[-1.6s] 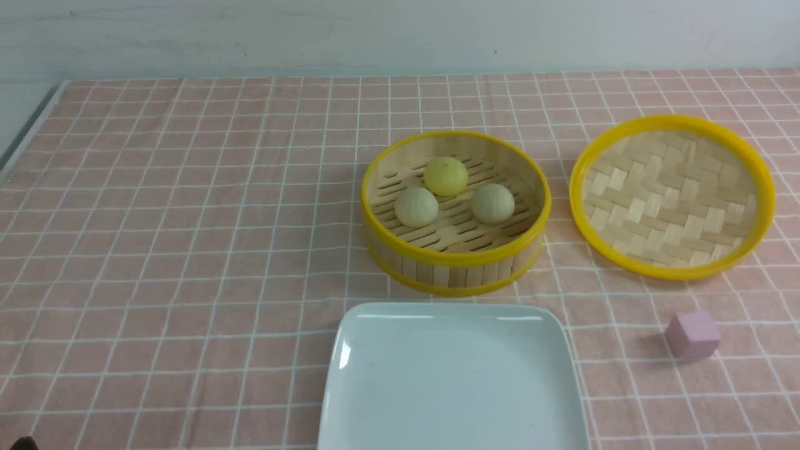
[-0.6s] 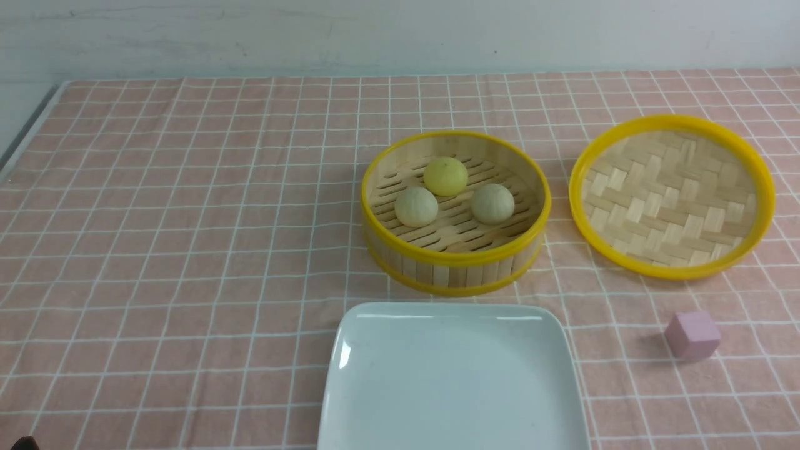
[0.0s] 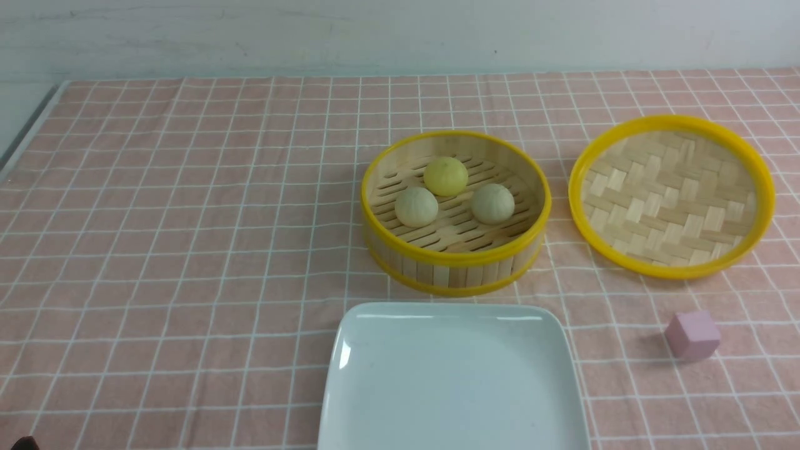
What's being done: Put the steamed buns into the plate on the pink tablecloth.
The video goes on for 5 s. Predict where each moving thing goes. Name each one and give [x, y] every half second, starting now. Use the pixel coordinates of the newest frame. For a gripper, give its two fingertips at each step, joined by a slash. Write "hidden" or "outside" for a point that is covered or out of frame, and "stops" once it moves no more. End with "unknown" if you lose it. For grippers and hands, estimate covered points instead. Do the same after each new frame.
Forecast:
white steamed bun: [492, 204] [492, 204] [492, 204] [492, 204] [492, 204] [492, 204] [492, 204] [492, 204] [493, 205] [511, 229] [534, 276]
robot's left gripper: outside outside/[48, 449] outside/[95, 428] [43, 385]/[45, 379] [89, 305]/[89, 305] [158, 330]/[158, 330] [156, 319]/[157, 318] [154, 312]/[157, 311] [153, 307]/[158, 306] stops
robot's right gripper: outside outside outside outside outside [659, 179]/[660, 179] outside [600, 253]/[601, 253] [488, 191]/[515, 175] [500, 195]/[503, 194] [510, 350]/[517, 346]

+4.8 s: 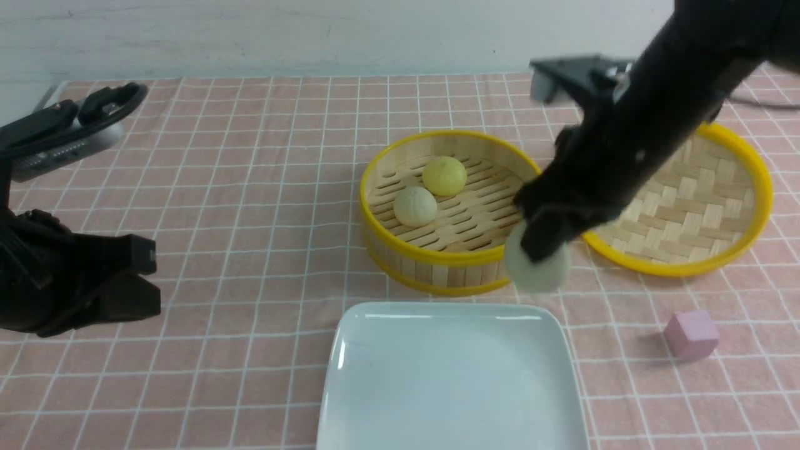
white steamed bun: [536, 260] [532, 300] [527, 339] [522, 379] stops
white steamed bun: [416, 206] [416, 206] [416, 206] [416, 206] [411, 203] [401, 219] [420, 338] stops
yellow steamed bun: [445, 176] [445, 176] [445, 176] [445, 176] [445, 176] [445, 176] [445, 176] hidden [440, 168] [416, 129] [392, 90]
robot's left gripper: [151, 303]/[159, 301] [151, 281]/[161, 277] [341, 185]/[352, 183] [421, 167]/[457, 171] [409, 183]/[412, 183] [407, 253]/[409, 253] [420, 315]/[442, 319] [419, 261]/[452, 265] [429, 139]/[433, 139] [436, 190]/[463, 189] [408, 118]/[410, 118]
robot's right gripper: [531, 241]/[534, 241] [498, 354]/[539, 332] [725, 292]/[726, 292] [733, 313]/[733, 313] [725, 297]/[727, 297] [725, 296]/[727, 295] [727, 295]/[731, 294] [728, 295]/[733, 294] [726, 296]/[733, 294] stops

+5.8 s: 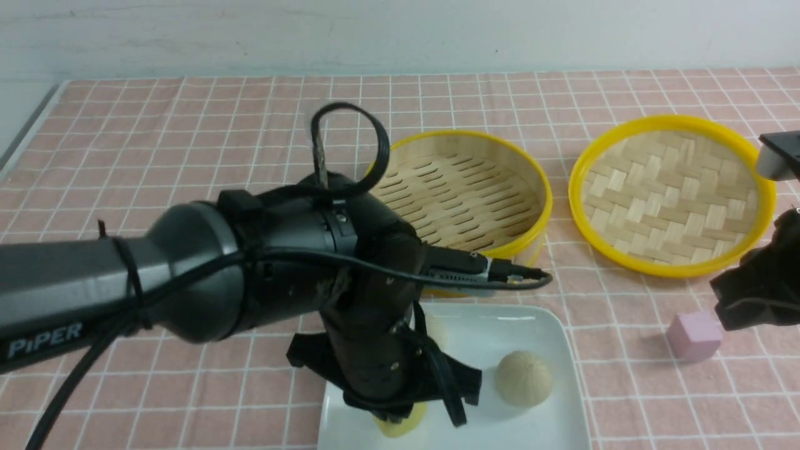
robot's left gripper: [393, 406]/[396, 407] [380, 392]/[408, 396] [382, 318]/[403, 322] [380, 306]/[380, 306] [372, 306]/[373, 307] [373, 304]/[374, 305] [337, 288]/[339, 289] [256, 299]/[259, 300] [322, 277]/[327, 279] [216, 310]/[223, 311] [26, 422]/[35, 421]
robot's right gripper: [719, 317]/[731, 315] [784, 329]/[795, 326] outside outside outside outside outside outside stops

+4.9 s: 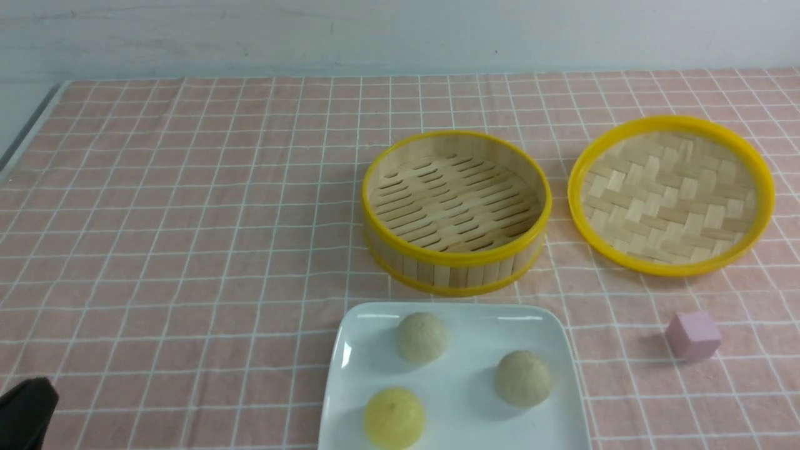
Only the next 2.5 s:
robot's left gripper: [43, 391]/[51, 391] outside outside outside stops

